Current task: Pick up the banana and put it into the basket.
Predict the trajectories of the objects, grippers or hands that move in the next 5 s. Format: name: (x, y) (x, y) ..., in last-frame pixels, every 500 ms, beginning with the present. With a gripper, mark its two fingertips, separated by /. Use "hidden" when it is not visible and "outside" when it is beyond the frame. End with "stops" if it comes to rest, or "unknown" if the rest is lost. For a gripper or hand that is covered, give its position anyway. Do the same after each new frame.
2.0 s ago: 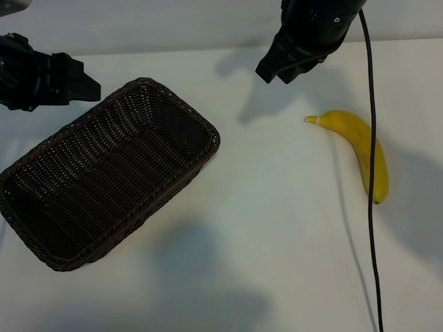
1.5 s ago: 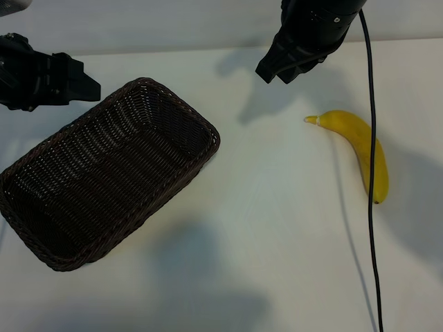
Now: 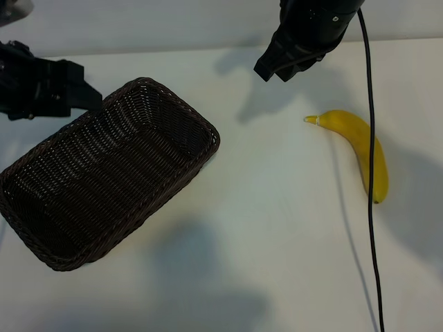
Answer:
dark brown wicker basket: (107, 173) (107, 173) (107, 173) (107, 173) (107, 173) (107, 173) (108, 172) (115, 172) (154, 180) (162, 153) (169, 135)
robot's left gripper: (71, 110)/(100, 104) (8, 176)/(44, 164) outside outside/(20, 213) (15, 235)/(45, 214) (27, 238)/(55, 218) (38, 233)/(51, 224) (46, 230)/(59, 222) (73, 202)/(81, 199) (78, 163)/(86, 161) (88, 136)/(96, 134)
robot's right gripper: (282, 76)/(293, 67) (286, 78)/(305, 62) (283, 81)/(308, 59) stops

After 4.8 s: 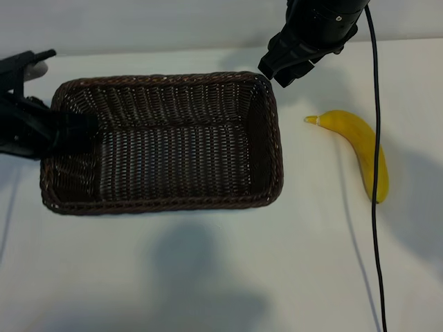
dark brown wicker basket: (163, 143) (176, 126) (189, 138) (202, 150) stops
robot's left gripper: (82, 147)/(90, 146) (102, 130)/(109, 128) (138, 141)/(145, 140) (133, 147)/(140, 146) (132, 145)/(139, 143) (128, 146)/(147, 141) (125, 152)/(152, 146) (107, 146)/(136, 142) (95, 124)/(125, 121) (121, 114)/(148, 109) (121, 113)/(149, 109)
robot's right gripper: (282, 80)/(309, 60) (282, 80)/(309, 60) (282, 80)/(309, 60) (282, 80)/(309, 60) (282, 80)/(309, 60) (282, 80)/(309, 60) (282, 80)/(309, 60) (282, 80)/(309, 60) (282, 80)/(309, 60) (312, 65)/(341, 42) (353, 51)/(385, 35)

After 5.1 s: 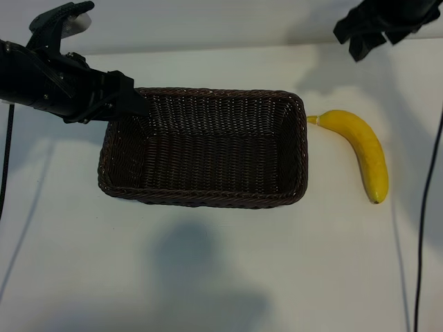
yellow banana: (360, 145) (360, 145) (360, 145) (360, 145) (359, 148) (361, 148) (369, 136) (379, 119) (389, 105) (385, 103) (350, 115)
robot's right gripper: (356, 56)/(387, 41) (357, 115)/(385, 102) (355, 122)/(382, 107) (351, 145)/(377, 131) (348, 159)/(372, 146) (354, 156)/(372, 147) (359, 147)/(378, 138) (369, 132)/(389, 123) (379, 111)/(401, 101) (378, 112)/(399, 101) (338, 124)/(357, 111)

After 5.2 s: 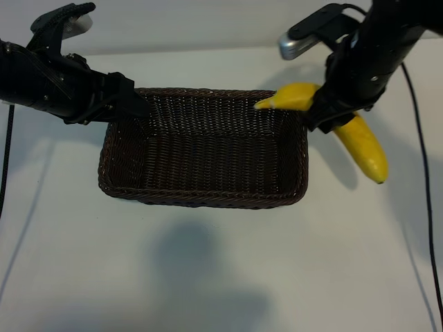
yellow banana: (335, 120) (298, 109) (271, 117) (246, 130) (226, 138) (213, 140) (206, 143) (204, 148) (206, 160) (207, 164) (207, 165)
robot's right gripper: (324, 128)/(341, 114) (282, 110)/(300, 95) (261, 140)/(277, 124) (229, 138)/(244, 122) (223, 145)/(235, 127) (206, 150)/(214, 129) (200, 151)/(206, 131) (199, 159)/(205, 140) (201, 168)/(206, 149) (202, 175)/(208, 156) (200, 175)/(209, 153)

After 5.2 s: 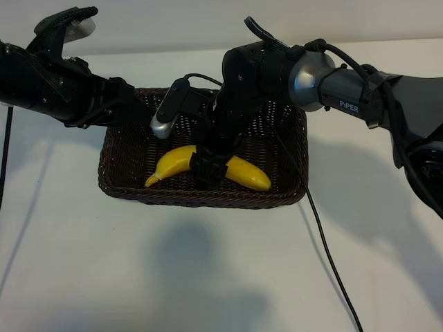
robot's right gripper: (199, 179)/(210, 151) (201, 171)/(213, 143) (211, 156)/(223, 127) (225, 130)/(240, 102) (253, 107)/(272, 80) (271, 94)/(294, 67) (300, 86)/(327, 62) (308, 79)/(336, 60) (307, 97)/(332, 82) (305, 92)/(331, 77) (301, 96)/(326, 82)

